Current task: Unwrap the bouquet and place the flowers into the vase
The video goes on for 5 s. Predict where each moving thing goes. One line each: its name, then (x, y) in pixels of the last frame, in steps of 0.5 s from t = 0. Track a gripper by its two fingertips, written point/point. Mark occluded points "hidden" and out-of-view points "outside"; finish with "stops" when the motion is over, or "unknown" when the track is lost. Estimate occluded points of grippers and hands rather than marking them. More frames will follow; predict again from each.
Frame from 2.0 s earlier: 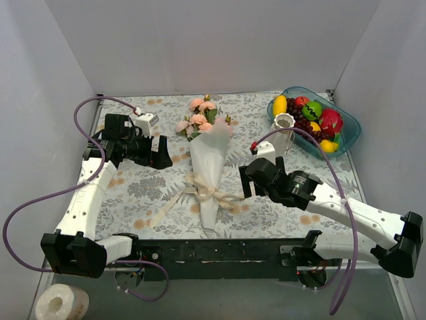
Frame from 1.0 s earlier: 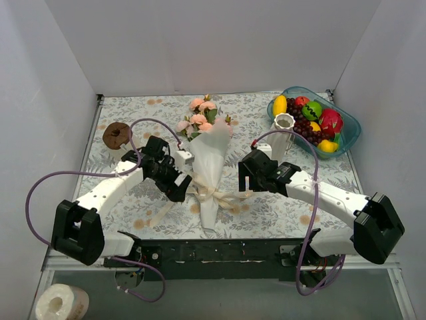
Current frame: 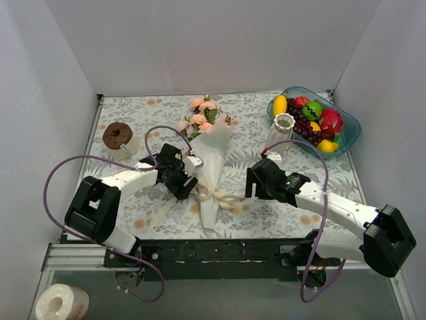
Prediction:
white translucent wrapping paper: (210, 167) (210, 167) (210, 167) (210, 167) (210, 167) (210, 167) (213, 166) (219, 166) (224, 168) stops
cream ribbon: (198, 197) (200, 196) (201, 195) (200, 195) (200, 195) (199, 195) (203, 192) (199, 187) (187, 180) (179, 175) (190, 181)
robot's left gripper: (179, 186)/(188, 197) (184, 191)/(185, 192) (184, 184)/(185, 185) (183, 185)/(183, 185) (181, 185)/(182, 186) (179, 184)/(180, 185) (180, 181)/(181, 181) (173, 167)/(174, 168) (121, 149)/(122, 150) (68, 144)/(69, 144) (75, 152)/(99, 154)
robot's right gripper: (248, 191)/(269, 193) (245, 190)/(265, 193) (232, 189)/(250, 178) (242, 205)/(255, 189) (234, 202)/(245, 186) (225, 198)/(231, 190) (232, 194)/(232, 194) (245, 178)/(245, 178) (249, 169)/(249, 169) (298, 158)/(298, 158) (312, 162)/(327, 162)

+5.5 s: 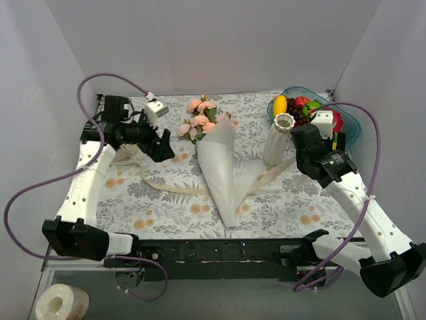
white translucent wrapping paper: (226, 169) (226, 169) (226, 169) (226, 169) (227, 171) (223, 167) (219, 162) stops
cream ribbon: (200, 185) (197, 186) (191, 187) (203, 191) stops
robot's left gripper: (161, 140)/(175, 155) (199, 129)/(214, 139) (208, 126)/(222, 137) (210, 129)/(223, 139) (219, 134)/(220, 135) (219, 116)/(220, 117) (197, 128)/(212, 140) (180, 152)/(194, 160) (184, 154)/(195, 162) (184, 158)/(194, 166) (181, 157)/(192, 165)
robot's right gripper: (312, 152)/(339, 154) (313, 160)/(343, 164) (290, 180)/(317, 180) (283, 182)/(309, 181) (278, 181)/(303, 181) (273, 177)/(297, 177) (274, 180)/(297, 179) (274, 180)/(297, 180) (273, 180)/(296, 179) (271, 181)/(294, 180) (270, 181)/(292, 180)

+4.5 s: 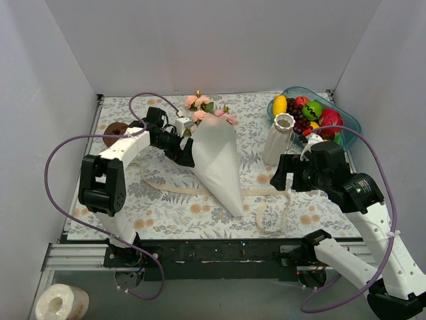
white translucent wrapping paper: (220, 160) (219, 160) (218, 160) (221, 161) (217, 163) (216, 163) (216, 163) (216, 163) (217, 164) (212, 158) (202, 154)
robot's left gripper: (184, 158)/(195, 165) (181, 157)/(192, 165) (188, 165)/(191, 168) (191, 154)/(192, 155) (192, 126)/(192, 127) (174, 160)/(179, 162) (178, 162)/(183, 164) (181, 162)/(185, 164) (189, 165)/(191, 166) (190, 148)/(190, 148) (188, 125)/(188, 125)

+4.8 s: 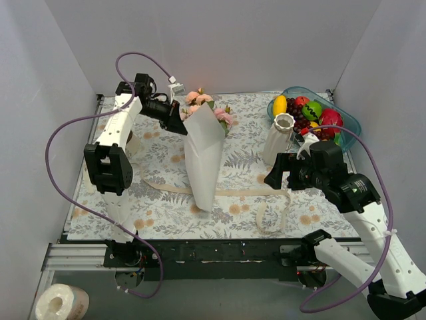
white translucent wrapping paper: (204, 151) (198, 160) (198, 160) (198, 160) (197, 161) (196, 163) (194, 162) (194, 163) (198, 168) (202, 170) (206, 172)
robot's left gripper: (187, 133)/(188, 133) (211, 135)/(214, 139) (181, 141)/(192, 148) (155, 154)/(167, 160) (153, 152)/(164, 158) (160, 158)/(164, 161) (160, 154)/(161, 154) (180, 140)/(181, 140) (224, 140)/(228, 146) (251, 152)/(259, 166) (264, 150)/(272, 166)
robot's right gripper: (265, 179)/(287, 178) (266, 180)/(287, 179) (268, 182)/(289, 181) (267, 184)/(289, 183) (266, 185)/(287, 184) (266, 185)/(287, 184) (266, 185)/(287, 184) (267, 184)/(288, 183) (272, 182)/(294, 181) (277, 179)/(300, 178) (279, 175)/(303, 175)

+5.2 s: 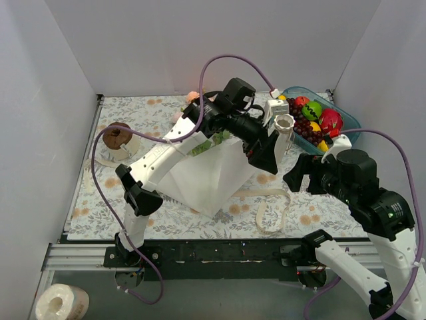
white translucent wrapping paper: (208, 173) (210, 173) (228, 185) (230, 186) (230, 186) (230, 186) (230, 186) (230, 186) (233, 187) (238, 189) (234, 193)
robot's left gripper: (272, 156)/(278, 172) (279, 149)/(281, 164) (201, 122)/(218, 132) (192, 146)/(207, 155) (190, 148)/(203, 156) (190, 155)/(201, 162) (192, 161)/(198, 164) (194, 163)/(196, 164) (194, 154)/(195, 154) (194, 183)/(194, 184) (173, 203)/(168, 227)
robot's right gripper: (284, 176)/(309, 175) (290, 173)/(315, 172) (290, 170)/(315, 168) (289, 171)/(312, 168) (285, 173)/(307, 168) (284, 172)/(307, 167) (284, 172)/(305, 168) (283, 172)/(304, 168) (280, 172)/(301, 168) (277, 168)/(298, 164) (265, 174)/(285, 171)

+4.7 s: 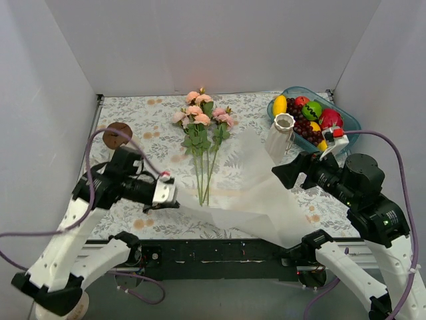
white translucent wrapping paper: (240, 189) (230, 195) (220, 201) (213, 208) (210, 213) stops
pink flower stem: (219, 135) (219, 135) (219, 135) (219, 135) (219, 135) (220, 135) (221, 135) (221, 135) (229, 103) (290, 47) (314, 40)
robot's left gripper: (180, 205)/(180, 206) (172, 203)/(166, 235) (177, 180)/(174, 217) (182, 134)/(192, 165) (166, 152)/(185, 157) (159, 167)/(177, 171) (157, 167)/(174, 172) stops
robot's right gripper: (273, 167)/(293, 162) (265, 171)/(286, 169) (263, 166)/(285, 164) (236, 172)/(258, 164) (214, 161)/(231, 158) (210, 157)/(222, 156) (213, 153)/(221, 152) (220, 154)/(220, 154) (229, 126)/(229, 126) (281, 83)/(281, 83) (310, 63)/(310, 63)

